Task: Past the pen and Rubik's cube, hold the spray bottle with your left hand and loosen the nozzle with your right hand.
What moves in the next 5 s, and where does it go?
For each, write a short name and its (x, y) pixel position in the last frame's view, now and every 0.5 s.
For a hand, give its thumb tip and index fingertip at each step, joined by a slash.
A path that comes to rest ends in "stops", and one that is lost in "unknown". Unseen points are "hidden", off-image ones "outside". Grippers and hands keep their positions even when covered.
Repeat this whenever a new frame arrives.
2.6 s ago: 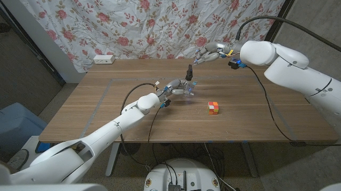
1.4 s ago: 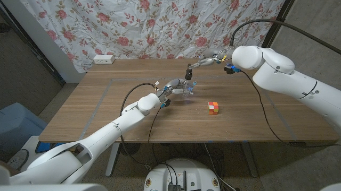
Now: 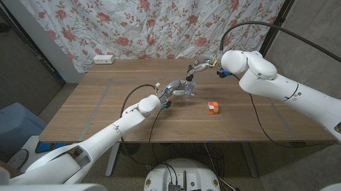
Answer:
right robot hand: (186, 75)/(192, 70) (188, 76)/(191, 70) (190, 76)/(191, 71) (192, 76)/(191, 70) (193, 76)/(190, 70) (195, 75)/(190, 70) (196, 74)/(191, 71) (198, 72)/(191, 71) (200, 71)/(192, 70) (201, 68)/(194, 66) (202, 65)/(196, 62)

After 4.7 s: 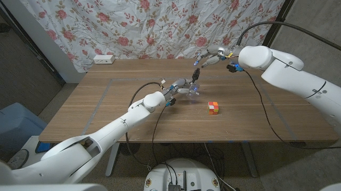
right robot hand: (201, 67)/(194, 65) (202, 63)/(197, 61) (202, 59)/(199, 59) (200, 59)/(198, 58) (198, 59)/(197, 57) (193, 63)/(196, 61) (189, 67)/(196, 64) (189, 70)/(195, 67) (189, 73)/(195, 69) (190, 75)/(195, 71) (191, 76)/(196, 72)

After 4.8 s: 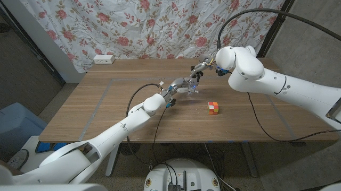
black spray nozzle with tube: (196, 74) (197, 74) (197, 74) (198, 74) (198, 73) (198, 72) (198, 71) (199, 69) (200, 65) (200, 62) (201, 59)
right robot hand: (190, 76)/(196, 72) (191, 76)/(196, 72) (191, 76)/(197, 72) (192, 76)/(197, 72) (192, 76)/(197, 72) (191, 75)/(197, 71) (191, 74)/(197, 70) (192, 72)/(197, 67) (193, 68)/(198, 64) (193, 65)/(199, 60) (194, 62)/(199, 57)

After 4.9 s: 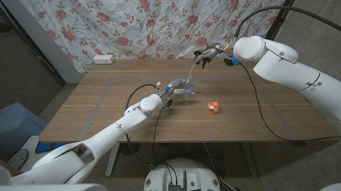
clear plastic spray bottle: (188, 88) (188, 88) (188, 88) (187, 88) (187, 88) (184, 87) (182, 87) (179, 87) (175, 87) (171, 88) (170, 88)
black spray nozzle with tube: (201, 60) (202, 58) (203, 56) (205, 54) (207, 51) (211, 49) (215, 49) (218, 51) (219, 53) (220, 56) (220, 58)
left robot hand: (195, 93)/(193, 85) (194, 94)/(192, 85) (194, 94)/(192, 85) (194, 95)/(192, 86) (194, 95)/(191, 86) (191, 95)/(189, 85) (189, 94)/(187, 85) (186, 95)/(184, 85) (182, 95)/(179, 85) (177, 94)/(175, 84) (177, 94)/(174, 85)
right robot hand: (193, 62)/(199, 57) (194, 60)/(200, 55) (196, 58)/(202, 53) (198, 55)/(203, 50) (200, 53)/(206, 48) (203, 50)/(210, 45) (208, 50)/(214, 45) (211, 51)/(217, 46) (213, 54)/(218, 49) (214, 57)/(220, 52) (214, 59)/(220, 54)

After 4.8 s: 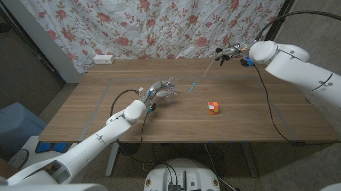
black spray nozzle with tube: (220, 57) (221, 59) (220, 61) (219, 62) (219, 64) (218, 65) stops
left robot hand: (177, 94)/(174, 84) (177, 94)/(174, 85) (178, 96)/(175, 86) (178, 96)/(175, 86) (179, 96)/(175, 86) (179, 95)/(175, 85) (178, 94)/(175, 84) (178, 94)/(174, 83) (177, 94)/(172, 82) (176, 94)/(170, 81) (177, 91)/(170, 77)
right robot hand: (214, 58)/(220, 54) (215, 60)/(221, 56) (214, 62)/(220, 57) (214, 64)/(219, 59) (213, 65)/(219, 60) stops

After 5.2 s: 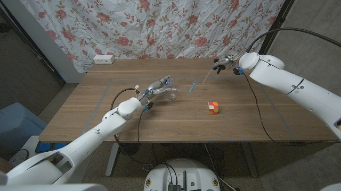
black spray nozzle with tube: (217, 66) (219, 67) (220, 68) (221, 71) (221, 73) (220, 75) (219, 77) (219, 79) (218, 81) (217, 83) (215, 87)
left robot hand: (177, 89)/(170, 76) (175, 85)/(169, 73) (173, 81)/(166, 71) (168, 78)/(164, 72) (161, 75)/(159, 72) (158, 74)/(157, 74) (155, 73)/(156, 76) stops
right robot hand: (213, 67)/(218, 63) (214, 68)/(219, 63) (215, 68)/(220, 64) (217, 71)/(222, 67) (217, 73)/(222, 69) (216, 75)/(221, 71) (215, 77)/(220, 73) (214, 79)/(220, 76) (213, 81)/(219, 77) stops

